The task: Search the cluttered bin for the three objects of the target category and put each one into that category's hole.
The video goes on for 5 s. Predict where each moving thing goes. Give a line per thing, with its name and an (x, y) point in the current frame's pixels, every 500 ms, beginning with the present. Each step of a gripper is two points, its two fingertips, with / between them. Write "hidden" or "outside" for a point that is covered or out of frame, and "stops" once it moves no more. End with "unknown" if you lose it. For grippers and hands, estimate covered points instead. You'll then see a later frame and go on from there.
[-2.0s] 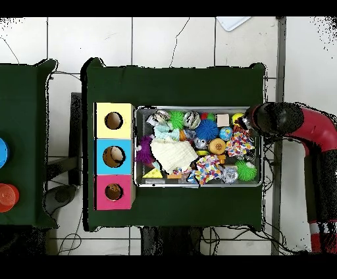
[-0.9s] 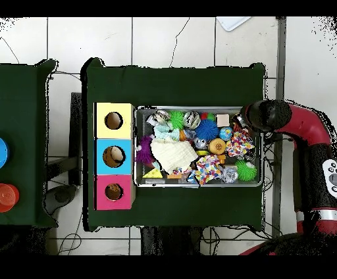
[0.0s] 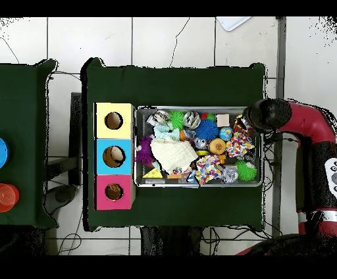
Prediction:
orange striped tiger toy: (240, 130) (240, 130) (240, 130) (240, 131) (240, 133) (240, 134) (241, 136) (241, 137) (242, 139) (242, 139) (239, 139)
colorful polka-dot cloth: (240, 144) (240, 144) (240, 144) (240, 145) (239, 151) (238, 152) (238, 155) (238, 157) (237, 158) stops
gripper: (242, 121)/(250, 115) (248, 122)/(256, 116) (249, 123)/(257, 117) (247, 133)/(255, 127) (245, 139)/(253, 133) (244, 140)/(252, 134) (244, 143)/(251, 138) (244, 143)/(251, 138) (249, 141)/(249, 141) (248, 141)/(248, 141) (241, 146)/(241, 146)

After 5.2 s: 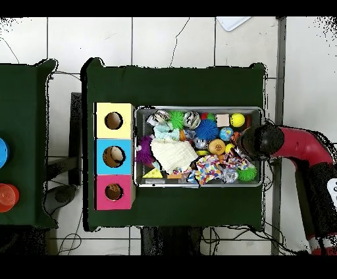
gripper: (239, 149)/(239, 149) (234, 152)/(234, 152) (234, 153)/(241, 145) (234, 148)/(241, 141) (234, 139)/(241, 132) (231, 133)/(239, 125) (227, 129)/(235, 122) (224, 128)/(231, 121) (225, 129)/(232, 122) (228, 128)/(235, 121) (231, 128)/(238, 120)

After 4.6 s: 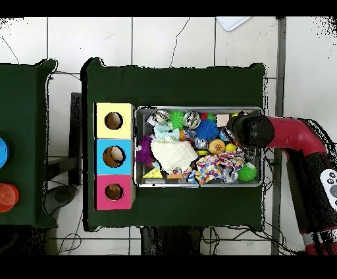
gripper: (228, 128)/(236, 121) (231, 128)/(238, 121) (231, 133)/(238, 127) (236, 138)/(243, 131) (238, 144)/(245, 138) (240, 145)/(245, 140) (242, 144)/(242, 144) (246, 148)/(246, 148) (246, 157)/(246, 157) (211, 164)/(211, 164) (175, 171)/(175, 171)

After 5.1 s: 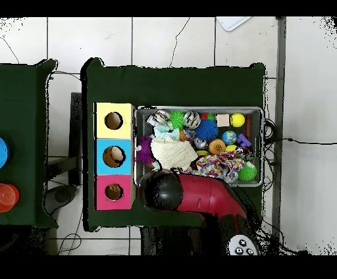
gripper: (166, 176)/(166, 176) (153, 191)/(153, 191) (135, 199)/(135, 199) (120, 202)/(120, 202) (121, 191)/(121, 191) (122, 184)/(122, 184) (121, 177)/(121, 177) (117, 174)/(117, 174) (119, 174)/(119, 174) (119, 172)/(119, 172) (112, 173)/(123, 173)

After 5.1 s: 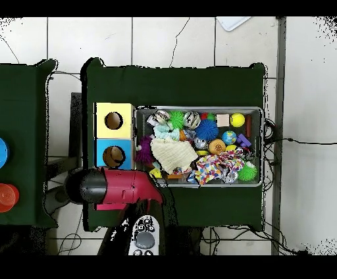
gripper: (112, 173)/(123, 173) (112, 175)/(123, 175) (111, 182)/(122, 182) (112, 183)/(123, 183) (112, 182)/(123, 182) (111, 186)/(122, 186) (105, 200)/(117, 201) (104, 202)/(117, 203) (114, 196)/(114, 196) (120, 182)/(120, 182) (122, 188)/(122, 188)

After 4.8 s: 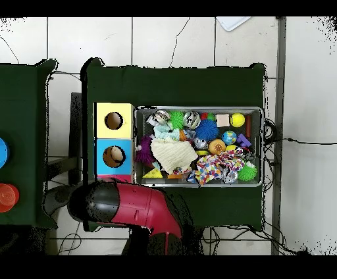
gripper: (121, 186)/(121, 186) (122, 194)/(122, 194) (120, 194)/(120, 194) (114, 195)/(114, 195) (117, 193)/(117, 193) (125, 185)/(125, 185) (124, 187)/(124, 187) (117, 198)/(117, 198) (134, 190)/(134, 190) (186, 178)/(186, 178) (202, 170)/(202, 170)

